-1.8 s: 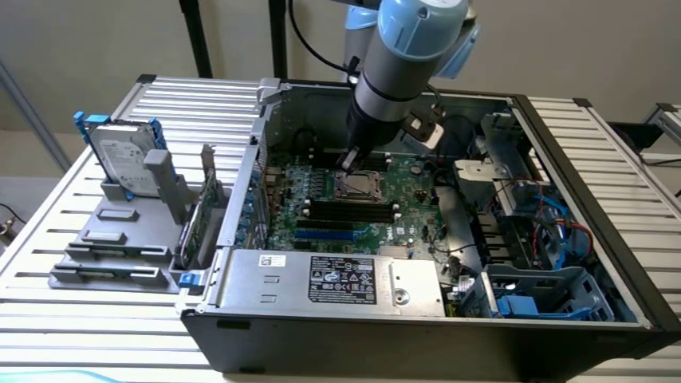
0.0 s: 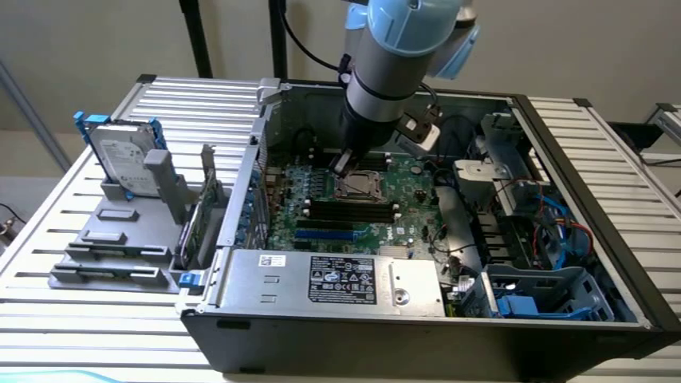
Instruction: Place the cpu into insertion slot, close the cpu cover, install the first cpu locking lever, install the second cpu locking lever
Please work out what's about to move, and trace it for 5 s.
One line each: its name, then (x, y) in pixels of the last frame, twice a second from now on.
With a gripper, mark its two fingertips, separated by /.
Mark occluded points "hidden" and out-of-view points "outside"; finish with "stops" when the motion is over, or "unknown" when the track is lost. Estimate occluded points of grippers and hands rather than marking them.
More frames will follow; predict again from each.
gripper: (347, 174)/(347, 174) (345, 176)/(345, 175) (344, 177)/(344, 176) (345, 179)/(345, 179) (344, 184)/(345, 184) (342, 185)/(342, 184) (339, 185)/(339, 185) (337, 185)/(337, 185) (336, 187)/(336, 187) (335, 190)/(335, 190) (333, 193)/(333, 193)

